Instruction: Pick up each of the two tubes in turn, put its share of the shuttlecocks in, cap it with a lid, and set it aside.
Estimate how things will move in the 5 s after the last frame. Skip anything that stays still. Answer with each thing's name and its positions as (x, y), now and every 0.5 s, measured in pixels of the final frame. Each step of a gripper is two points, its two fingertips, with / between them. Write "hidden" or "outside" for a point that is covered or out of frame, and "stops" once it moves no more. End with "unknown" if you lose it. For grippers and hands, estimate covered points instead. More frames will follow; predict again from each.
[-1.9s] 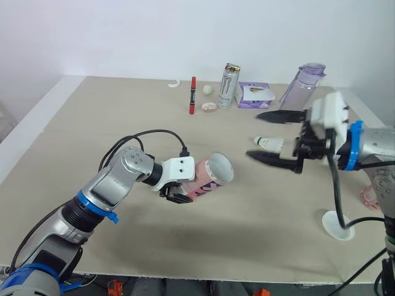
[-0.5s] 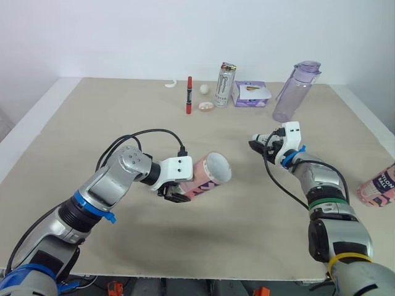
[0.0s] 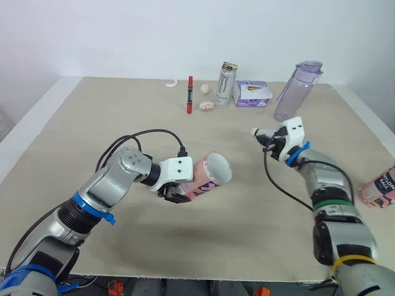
pink shuttlecock tube: (203, 177) (201, 175) (203, 174) (203, 174) (207, 174) (212, 176) (217, 179) (221, 183) (221, 188) (221, 193) (221, 194)
white shuttlecock: (267, 135) (245, 149) (224, 161) (215, 166) (217, 166) (220, 166) (222, 166) (224, 169) (224, 176) (225, 183) (225, 184)
left gripper: (191, 200)/(189, 177) (189, 199)/(187, 175) (191, 199)/(188, 175) (192, 198)/(189, 174) (196, 199)/(193, 175) (208, 203)/(204, 178) (220, 207)/(214, 181) (227, 211)/(221, 184) (226, 214)/(221, 189) (225, 218)/(221, 193) (225, 219)/(220, 194)
right gripper: (256, 137)/(262, 134) (237, 163)/(242, 153) (234, 169)/(232, 136) (237, 162)/(237, 132) (218, 167)/(216, 162) (247, 173)/(246, 169) (277, 180)/(276, 176) (301, 190)/(300, 183) (316, 206)/(314, 189) (331, 221)/(327, 195) (332, 219)/(332, 210)

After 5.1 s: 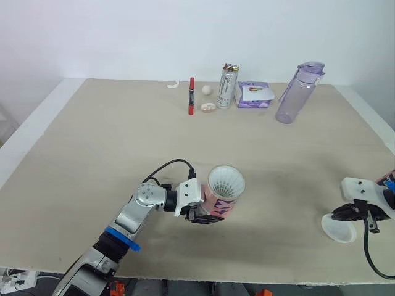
pink shuttlecock tube: (221, 194) (220, 192) (221, 187) stops
white shuttlecock: (225, 184) (224, 182) (225, 176) hidden (226, 176) hidden hidden hidden hidden hidden hidden
white round lid: (339, 228) (296, 172) (236, 171) (228, 172) (231, 163) (230, 170) (230, 170) (231, 170) (232, 171) (230, 172) (228, 172)
left gripper: (225, 219)/(220, 194) (223, 216)/(219, 191) (225, 212)/(220, 186) stops
right gripper: (331, 217)/(332, 213) (290, 158)/(290, 154) (228, 157)/(226, 152) (218, 160)/(216, 156) (222, 150)/(219, 146) (220, 157)/(219, 153) (221, 158)/(219, 153) (222, 157)/(219, 152) (224, 158)/(221, 154) (221, 161)/(218, 157) (220, 158)/(215, 148)

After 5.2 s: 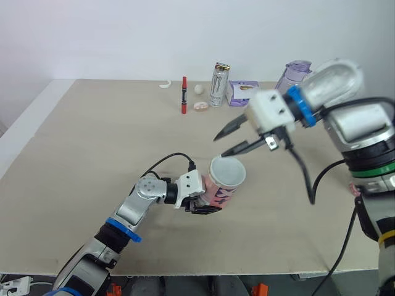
pink shuttlecock tube: (222, 184) (220, 183) (218, 182) (216, 181) (214, 180) (211, 179) (208, 179) (199, 178) (219, 171) (328, 156) (334, 155)
white round lid: (228, 171) (226, 170) (224, 168) (222, 167) (218, 165) (215, 163) (212, 163) (201, 163) (221, 155) (343, 138) (351, 138)
left gripper: (223, 208)/(218, 184) (222, 207)/(217, 183) (219, 206)/(214, 181) (219, 204)/(213, 180) (218, 205)/(212, 179) (209, 207)/(207, 179) (194, 209)/(193, 179) (177, 210)/(173, 179) (180, 208)/(173, 178) (189, 205)/(182, 175) (194, 200)/(186, 171)
right gripper: (221, 155)/(214, 141) (219, 171)/(217, 167) (218, 169)/(216, 165) (230, 157)/(229, 153) (245, 166)/(246, 158) (232, 208)/(236, 189) (207, 211)/(215, 185) (181, 204)/(192, 180) (199, 192)/(213, 174) (292, 165)/(319, 160) (297, 163)/(325, 160)

